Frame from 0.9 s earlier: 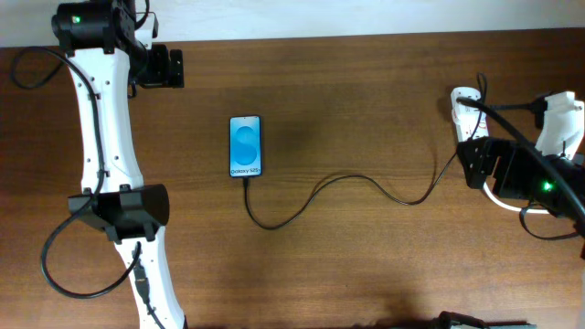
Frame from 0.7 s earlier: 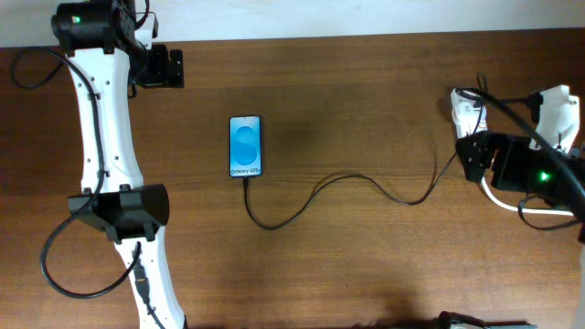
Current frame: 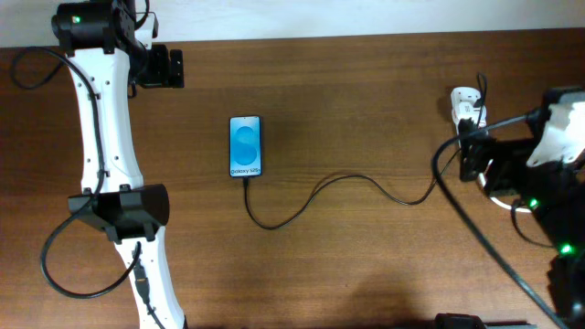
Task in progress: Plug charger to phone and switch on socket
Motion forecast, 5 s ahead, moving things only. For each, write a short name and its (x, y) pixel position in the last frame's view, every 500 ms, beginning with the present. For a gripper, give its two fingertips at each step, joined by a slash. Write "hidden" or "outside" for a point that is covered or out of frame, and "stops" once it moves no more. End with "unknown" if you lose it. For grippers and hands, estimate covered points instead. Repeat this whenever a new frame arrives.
robot's left gripper: (130, 85)/(179, 82) (130, 85)/(179, 82) (130, 85)/(179, 82) (130, 85)/(179, 82) (130, 85)/(179, 82) (130, 85)/(179, 82) (130, 23)/(185, 24) (107, 43)/(170, 43) (126, 160)/(183, 158) (145, 208)/(195, 205) (147, 211)/(196, 208)
robot's right gripper: (459, 122)/(524, 115) (426, 176)/(485, 161) (410, 194)/(465, 180) (401, 202)/(449, 193) stops

